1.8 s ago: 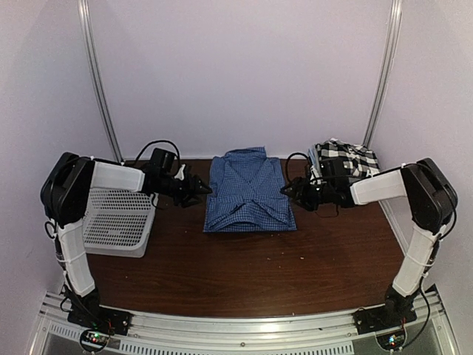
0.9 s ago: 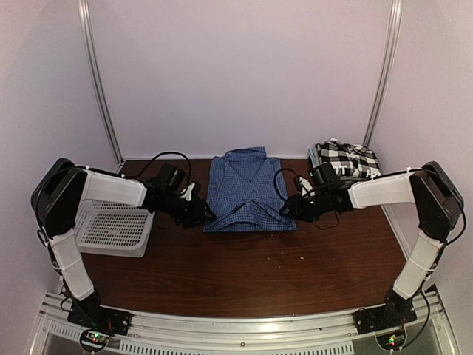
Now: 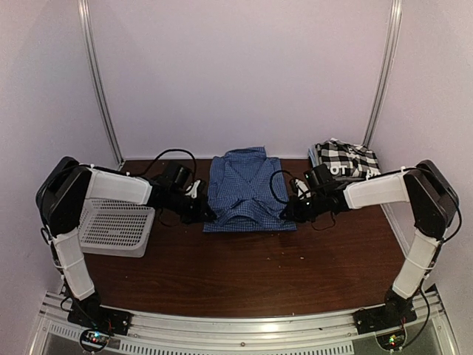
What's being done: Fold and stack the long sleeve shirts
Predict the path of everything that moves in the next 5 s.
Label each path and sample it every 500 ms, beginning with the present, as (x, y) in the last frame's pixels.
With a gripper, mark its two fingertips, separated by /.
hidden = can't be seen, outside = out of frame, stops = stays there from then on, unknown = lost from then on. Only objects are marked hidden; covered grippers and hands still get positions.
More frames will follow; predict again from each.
robot's left gripper: (215, 218)/(215, 218) (214, 192)/(217, 189) (209, 183)/(218, 174) (205, 187)/(211, 182) (205, 210)/(210, 207) (213, 214)/(219, 211) (230, 180)/(236, 178) (217, 174)/(224, 170) (205, 183)/(213, 180) (209, 191)/(216, 187) (212, 189)/(213, 189)
robot's right gripper: (280, 216)/(281, 217) (276, 189)/(281, 192) (278, 170)/(291, 177) (258, 186)/(266, 186) (239, 189)/(248, 189) (243, 181)/(256, 183) (256, 165)/(270, 167) (264, 186)/(278, 187) (274, 184)/(284, 185) (278, 185)/(284, 186) (283, 185)/(283, 185)

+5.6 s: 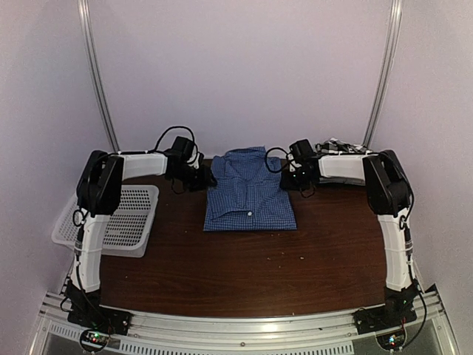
robot's left gripper: (206, 188)/(217, 184) (199, 203)/(210, 199) (211, 219)/(221, 212) (211, 223)/(221, 217) (222, 202)/(227, 199) (231, 182)/(241, 176) (224, 165)/(235, 158) (199, 202)/(209, 197) (198, 224)/(208, 220) (203, 224)/(207, 223) (205, 226)/(205, 226)
robot's right gripper: (281, 185)/(291, 186) (279, 172)/(293, 173) (275, 181)/(289, 182) (275, 183)/(289, 183) (276, 181)/(289, 182) (277, 178)/(291, 179) (251, 183)/(264, 182) (237, 200)/(245, 200) (237, 195)/(247, 195) (265, 191)/(274, 192) (290, 218)/(301, 219)

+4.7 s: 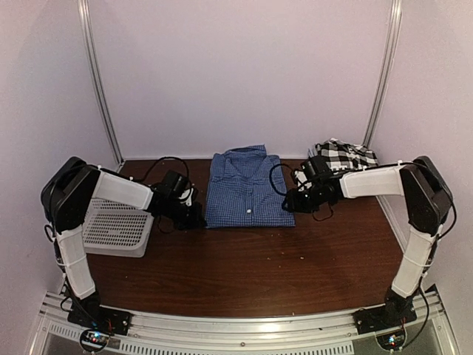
blue checked shirt: (248, 189) (248, 190) (247, 190) (247, 196) (247, 209) (248, 220) (253, 211) (260, 209) (262, 205) stops
robot's left gripper: (206, 225)/(206, 225) (205, 226)/(205, 226) (205, 226)/(205, 226) (205, 231)/(205, 231) (196, 257)/(196, 257) (192, 244)/(192, 244) (215, 177)/(215, 177) (222, 182)/(222, 182) (230, 172)/(230, 172) (222, 174)/(229, 170) (216, 172)/(222, 170)
robot's right gripper: (282, 207)/(292, 208) (291, 222)/(301, 223) (289, 224)/(295, 225) (293, 225)/(293, 225) (300, 248)/(300, 248) (301, 232)/(301, 232) (296, 186)/(296, 186) (298, 186)/(298, 186) (310, 191)/(310, 191) (304, 185)/(310, 187) (285, 183)/(294, 183)

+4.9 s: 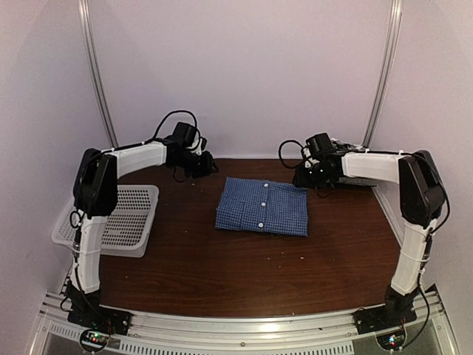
robot's left gripper: (211, 174)/(219, 171) (231, 200)/(234, 199) (225, 220)/(228, 220) (222, 223)/(225, 222) (226, 203)/(229, 202) (223, 189)/(226, 189) (218, 189)/(221, 189) (206, 182)/(215, 179) (208, 216)/(220, 211) (211, 218)/(222, 214) (218, 217)/(226, 214)
robot's right gripper: (293, 182)/(303, 183) (274, 186)/(283, 187) (269, 187)/(279, 187) (281, 175)/(289, 175) (287, 189)/(293, 189) (285, 187)/(296, 189) (287, 184)/(301, 185) (299, 176)/(312, 177) (293, 208)/(303, 208) (295, 216)/(304, 216) (295, 212)/(304, 213)

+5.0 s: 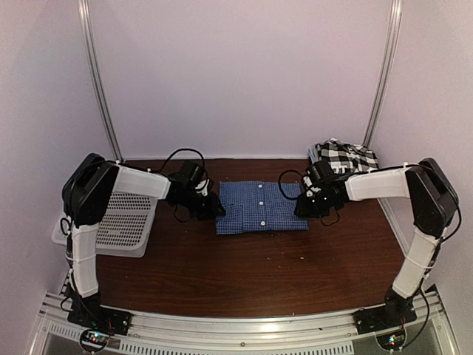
blue checked shirt: (261, 207) (258, 208) (235, 213) (206, 208) (190, 187) (193, 189) (208, 197) (236, 217) stops
robot's left gripper: (217, 217)/(226, 214) (223, 216)/(223, 216) (196, 209)/(197, 208) (180, 183)/(180, 183) (191, 153)/(191, 153) (203, 161)/(203, 161) (235, 181)/(236, 181) (272, 208)/(285, 207) (195, 198)/(206, 195) (196, 211)/(209, 209) (212, 211)/(213, 210)
robot's right gripper: (295, 213)/(304, 213) (292, 210)/(302, 210) (263, 208)/(272, 207) (226, 221)/(234, 220) (190, 208)/(196, 210) (199, 213)/(206, 216) (250, 171)/(259, 178) (288, 198)/(303, 205) (270, 218)/(284, 220) (265, 217)/(279, 218) (268, 216)/(270, 216)

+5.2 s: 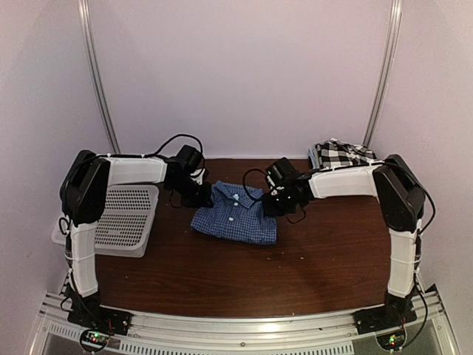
blue checked shirt: (235, 214) (249, 226) (251, 226) (251, 226) (251, 226) (251, 226) (245, 228) (230, 235) (221, 240) stops
robot's left gripper: (211, 206)/(212, 206) (203, 217)/(216, 217) (211, 214)/(215, 214) (212, 222)/(216, 221) (197, 227)/(207, 225) (196, 244)/(206, 243) (201, 248)/(201, 248) (176, 263)/(176, 263) (167, 249)/(182, 248) (175, 232)/(191, 230) (182, 220)/(198, 219)
robot's right gripper: (266, 212)/(267, 212) (286, 226)/(288, 225) (282, 210)/(292, 209) (282, 219)/(289, 219) (282, 208)/(293, 208) (285, 204)/(296, 204) (286, 204)/(297, 204) (283, 196)/(294, 196) (290, 193)/(301, 193) (307, 186)/(318, 186) (314, 179)/(324, 179)

